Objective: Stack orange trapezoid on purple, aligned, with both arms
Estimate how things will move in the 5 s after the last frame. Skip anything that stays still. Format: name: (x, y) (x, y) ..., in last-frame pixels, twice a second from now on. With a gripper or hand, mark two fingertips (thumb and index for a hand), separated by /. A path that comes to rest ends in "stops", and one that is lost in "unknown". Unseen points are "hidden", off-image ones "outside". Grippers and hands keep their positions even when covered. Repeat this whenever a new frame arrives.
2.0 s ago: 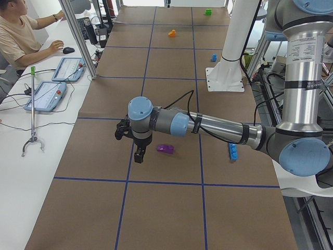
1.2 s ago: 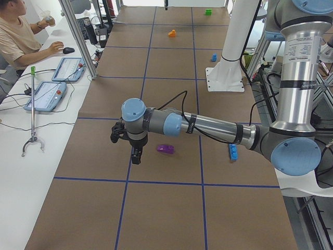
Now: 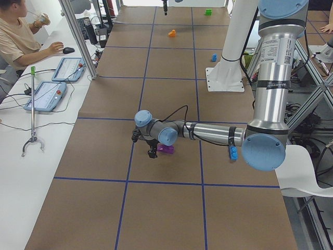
purple trapezoid block: (165, 149) (164, 144) (163, 139) (161, 134) (160, 102) (160, 79) (160, 75) (161, 76) stops
clear plastic drink cup: (42, 20) (48, 17) (54, 14) (60, 11) stops
seated man's left hand (as seen in image): (41, 18)/(47, 16) (47, 16)/(53, 15) (53, 14)/(58, 13) (59, 11)/(64, 12) (54, 11)/(61, 13) (51, 12)/(59, 14) (51, 17)/(58, 16) (52, 19)/(57, 18) (53, 20)/(57, 21) (58, 24)/(62, 25) (64, 30)/(69, 29)
robot's left gripper: (157, 156)/(162, 143) (164, 155)/(169, 143) (172, 154)/(174, 147) (169, 137)/(170, 132) (165, 97)/(166, 93) (165, 78)/(166, 74) (167, 77)/(167, 74) (168, 77)/(168, 74) (168, 77)/(169, 74) (169, 78)/(169, 73) (165, 75)/(166, 68)
robot's right gripper: (166, 16)/(165, 11) (167, 17)/(166, 13) (167, 18)/(166, 14) (167, 18)/(166, 14) (166, 18)/(165, 14) (166, 18)/(165, 14) (166, 18)/(165, 14) (166, 18)/(165, 14) (166, 18)/(165, 14) (166, 18)/(165, 14) (166, 23)/(165, 19)

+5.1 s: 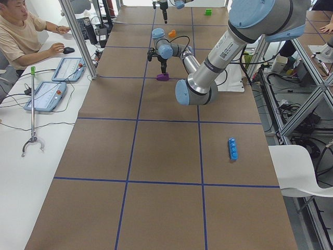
seated man's right hand (nearer the camera): (63, 51)/(65, 47) (70, 43)/(72, 40) (73, 42)/(76, 39) (73, 43)/(76, 40) (72, 43)/(74, 40) (71, 44)/(73, 41) (64, 50)/(66, 47) (62, 53)/(64, 49) stops
robot's left gripper: (165, 75)/(166, 67) (165, 75)/(165, 66) (165, 74)/(165, 66) (165, 75)/(165, 66) (165, 75)/(165, 66) (163, 77)/(164, 68) (163, 88)/(165, 79) (162, 95)/(165, 86) stops
robot's right gripper: (166, 24)/(165, 20) (168, 32)/(168, 28) (172, 35)/(171, 30) (174, 36)/(173, 32) (173, 35)/(173, 34) (169, 39)/(169, 38) (172, 58)/(172, 56) (173, 70)/(173, 67) (170, 72)/(171, 69) (168, 75)/(168, 72) (166, 74)/(167, 71)

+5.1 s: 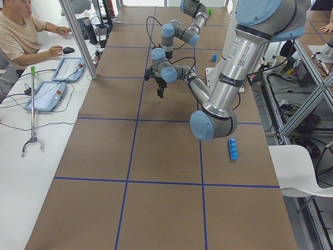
robot's left gripper: (162, 97)/(165, 88) (162, 98)/(165, 88) (162, 98)/(166, 88) (162, 98)/(166, 89) (163, 98)/(166, 88) (162, 98)/(166, 88) (162, 97)/(166, 88) (162, 97)/(166, 87) (162, 96)/(166, 86) (160, 100)/(164, 90) (151, 126)/(158, 115)
robot's right gripper: (166, 73)/(166, 71) (166, 73)/(166, 71) (166, 74)/(166, 72) (166, 75)/(166, 72) (166, 75)/(166, 72) (166, 75)/(167, 72) (166, 76)/(167, 73) (166, 75)/(167, 73) (164, 74)/(166, 68) (160, 56)/(163, 51) (157, 34)/(158, 29)

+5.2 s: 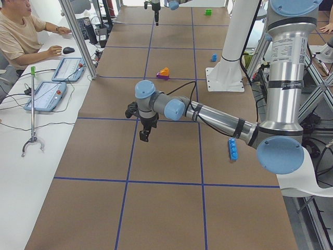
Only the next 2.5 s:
seated man's left hand (as seen in image): (65, 31)/(71, 31) (56, 37)/(62, 38) (47, 43)/(52, 45) (39, 46)/(43, 48) (36, 43)/(41, 46) (40, 38)/(44, 41)
seated man's right hand (nearer the camera): (60, 53)/(62, 48) (60, 53)/(61, 47) (59, 52)/(60, 46) (58, 52)/(60, 46) (50, 50)/(52, 45) (38, 47)/(41, 42)
robot's left gripper: (147, 140)/(155, 128) (149, 174)/(155, 157) (152, 178)/(158, 161) (151, 176)/(156, 159) stops
robot's right gripper: (158, 26)/(158, 21) (164, 14)/(164, 10) (165, 10)/(164, 6) stops

